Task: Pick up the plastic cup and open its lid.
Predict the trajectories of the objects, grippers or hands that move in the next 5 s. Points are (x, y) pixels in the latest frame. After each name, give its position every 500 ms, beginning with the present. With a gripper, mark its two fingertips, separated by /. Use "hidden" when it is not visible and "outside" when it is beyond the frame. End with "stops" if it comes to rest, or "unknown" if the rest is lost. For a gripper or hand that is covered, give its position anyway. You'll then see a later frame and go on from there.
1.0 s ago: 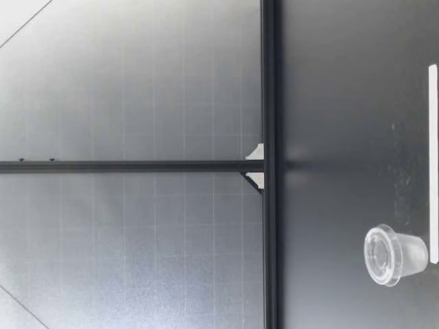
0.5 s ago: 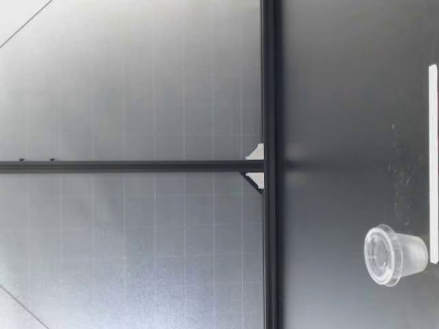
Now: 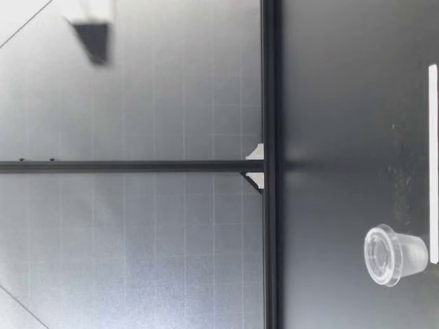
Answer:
clear plastic cup with lid: (396, 255) (396, 255) (396, 255) (396, 255) (396, 254) (396, 254) (384, 248) (363, 239) (343, 229) (289, 216) (226, 201)
robot's left gripper: outside outside (371, 327)/outside (388, 288)/(424, 303) (388, 267)/(425, 280) (397, 259)/(434, 270) (397, 254)/(433, 265) (402, 246)/(434, 256) (383, 239)/(404, 245) (262, 192)/(272, 194) (199, 188)/(200, 192)
robot's right gripper: (74, 48)/(74, 48) (180, 143)/(180, 143) (239, 190)/(239, 190) (291, 226)/(291, 226) (337, 248)/(337, 248) (361, 234)/(361, 234) (366, 227)/(366, 227) (369, 226)/(369, 226) (240, 201)/(240, 201) (160, 120)/(157, 121) (199, 119)/(131, 133)

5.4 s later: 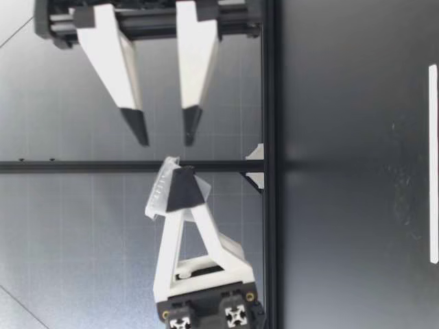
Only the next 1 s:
clear plastic cup with lid: (176, 190) (174, 191) (191, 195)
robot's left gripper: (188, 185)/(187, 189) (189, 186)/(188, 190) (207, 190)/(207, 195)
robot's right gripper: (179, 129)/(108, 131) (163, 144)/(92, 144) (125, 111)/(56, 107)

